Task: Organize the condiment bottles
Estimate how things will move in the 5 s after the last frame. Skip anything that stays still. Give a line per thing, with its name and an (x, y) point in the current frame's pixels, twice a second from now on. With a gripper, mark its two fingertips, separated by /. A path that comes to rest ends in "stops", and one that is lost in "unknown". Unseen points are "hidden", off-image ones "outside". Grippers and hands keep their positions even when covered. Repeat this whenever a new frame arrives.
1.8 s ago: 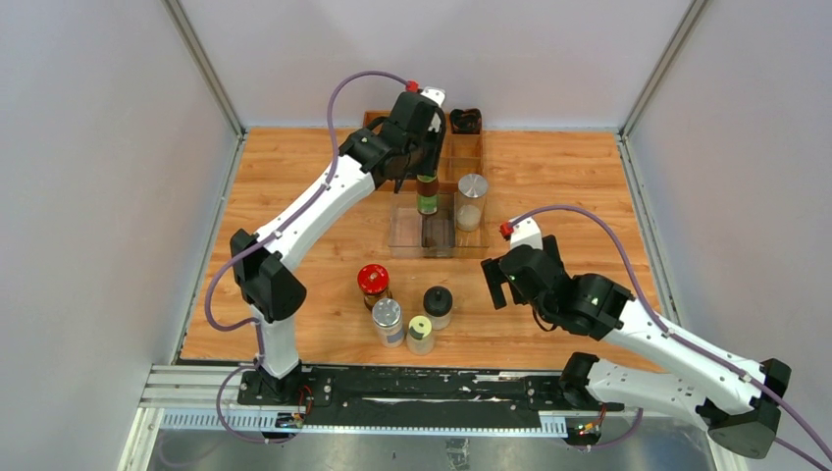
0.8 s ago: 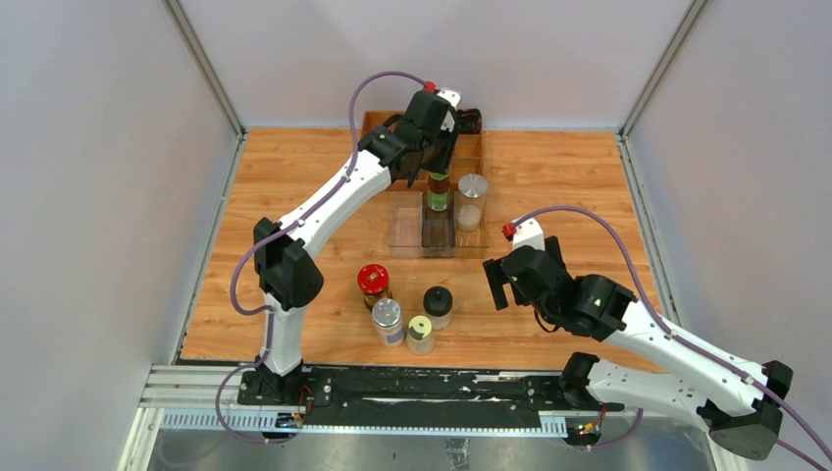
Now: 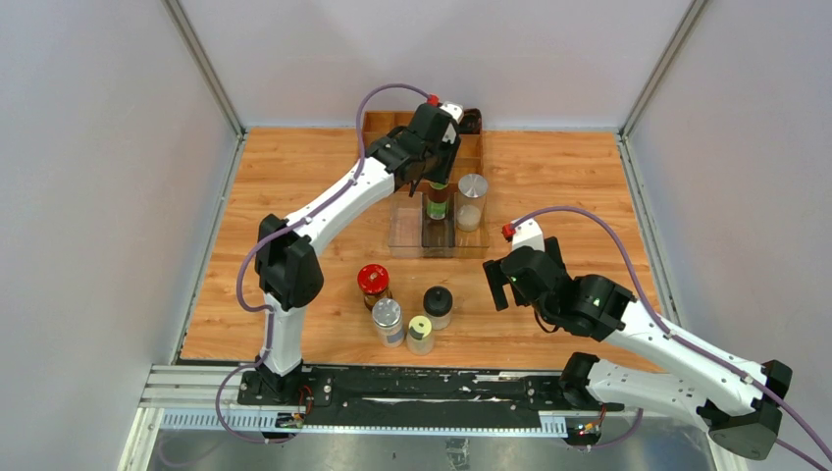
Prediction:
robot's left gripper: (435, 167)/(448, 172) (435, 170)/(449, 175) (435, 173)/(448, 178) (435, 174)/(449, 179) (434, 173)/(454, 179) (428, 174)/(455, 183) (417, 162)/(445, 171) (379, 188)/(411, 196) (347, 235)/(387, 241) (353, 268)/(391, 275) (358, 276)/(395, 284)

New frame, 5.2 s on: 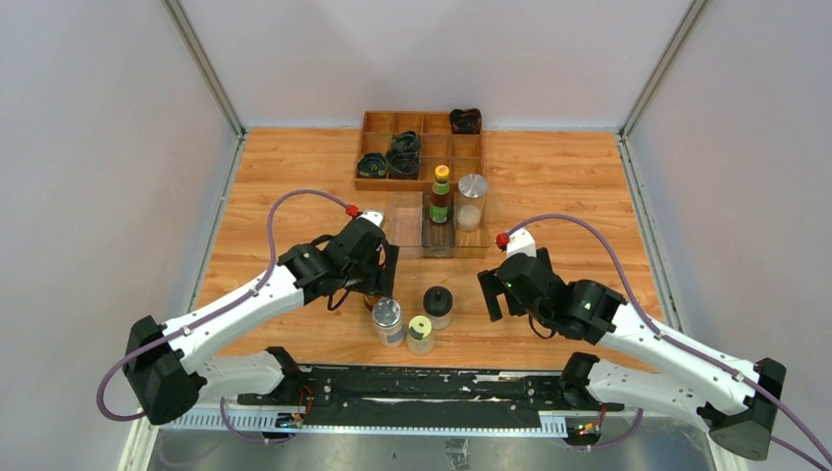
red-lid sauce jar: (374, 286) (374, 286) (378, 280) (383, 268) (390, 255) (396, 244) (399, 228) (403, 219) (403, 212) (404, 203) (404, 197)
robot's left gripper: (358, 278)/(392, 284) (360, 277)/(388, 282) (363, 270)/(392, 276) (368, 258)/(397, 265) (375, 241)/(405, 249) (383, 228)/(412, 237) (385, 210)/(414, 218) (389, 199)/(418, 206) (390, 191)/(418, 197) (390, 182)/(417, 187) (392, 177)/(419, 182)

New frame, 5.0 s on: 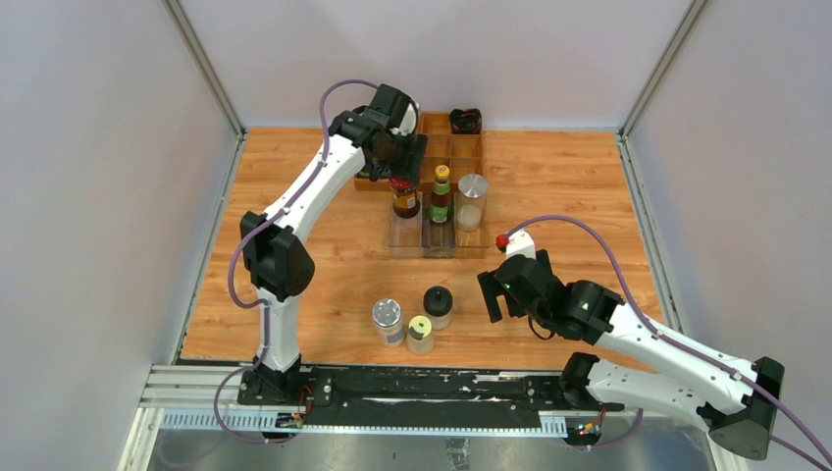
robot's left gripper: (392, 177)/(418, 182) (390, 174)/(416, 179) (390, 176)/(416, 181) (391, 177)/(416, 182) (392, 181)/(417, 186) (392, 183)/(418, 188) (393, 185)/(418, 189) (393, 186)/(418, 190) (393, 187)/(420, 192) (391, 194)/(420, 199) (385, 200)/(415, 206)

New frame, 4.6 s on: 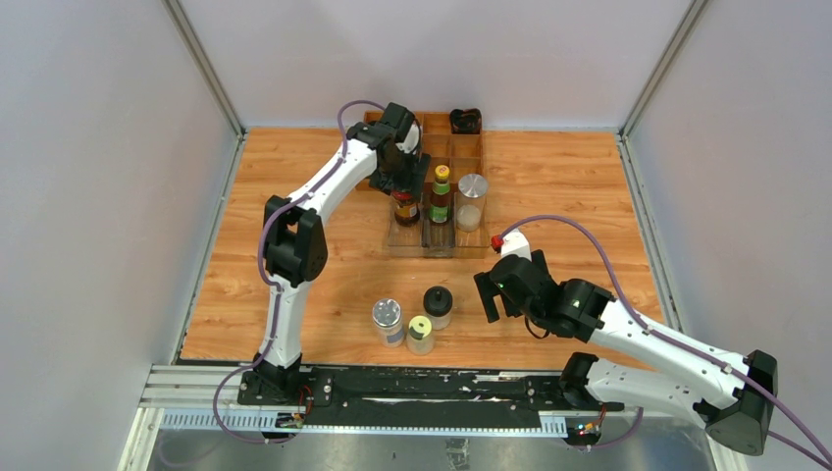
robot's left gripper: (391, 194)/(420, 200) (384, 201)/(414, 207) (374, 211)/(405, 218) (359, 226)/(391, 232) (349, 248)/(381, 254) (350, 276)/(381, 282) (358, 283)/(386, 292) (371, 290)/(399, 304) (376, 287)/(405, 304) (375, 296)/(404, 313) (375, 304)/(403, 321)
robot's right gripper: (488, 300)/(526, 285) (488, 300)/(526, 285) (488, 300)/(526, 285) (488, 301)/(526, 285) (488, 302)/(525, 286) (486, 303)/(524, 287) (485, 308)/(522, 292) (475, 299)/(510, 280) stops

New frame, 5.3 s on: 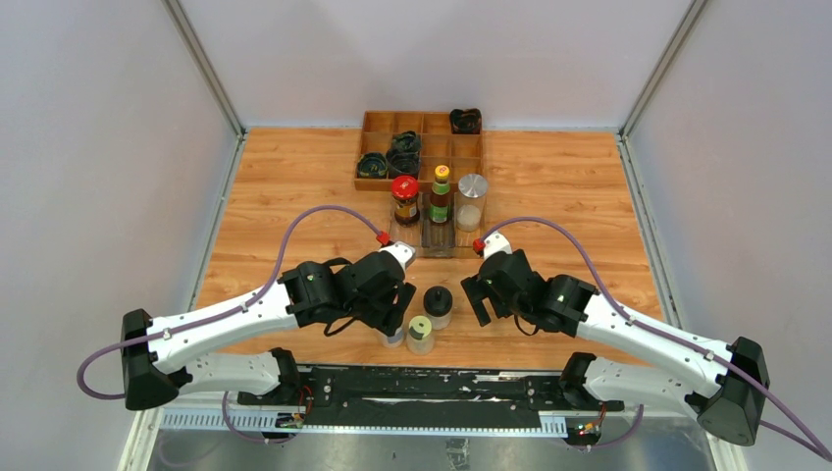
silver-lid shaker with blue label: (389, 321) (388, 318) (387, 314) (378, 311) (368, 308) (362, 306) stops
robot's left gripper: (376, 306)/(402, 322) (376, 306)/(400, 320) (379, 296)/(403, 311) (382, 287)/(407, 304) (383, 276)/(408, 292) (360, 277)/(391, 291) (348, 276)/(389, 281) (342, 293)/(383, 286) (334, 305)/(367, 280) (327, 308)/(346, 272) (320, 306)/(337, 271)

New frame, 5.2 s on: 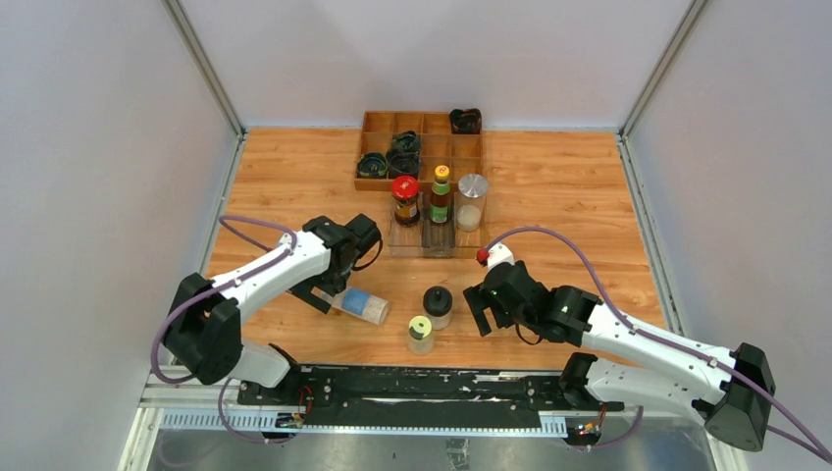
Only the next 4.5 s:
silver-lid shaker with blue label: (360, 306) (360, 306) (360, 304) (359, 301) (359, 298) (347, 284) (332, 270) (329, 263) hidden (338, 265)
robot's left gripper: (321, 305)/(339, 271) (324, 305)/(344, 272) (321, 313)/(339, 283) (327, 307)/(340, 287) (328, 294)/(344, 276) (320, 271)/(340, 256) (299, 244)/(322, 230) (298, 236)/(322, 225) (308, 248)/(332, 237) (331, 265)/(355, 258)

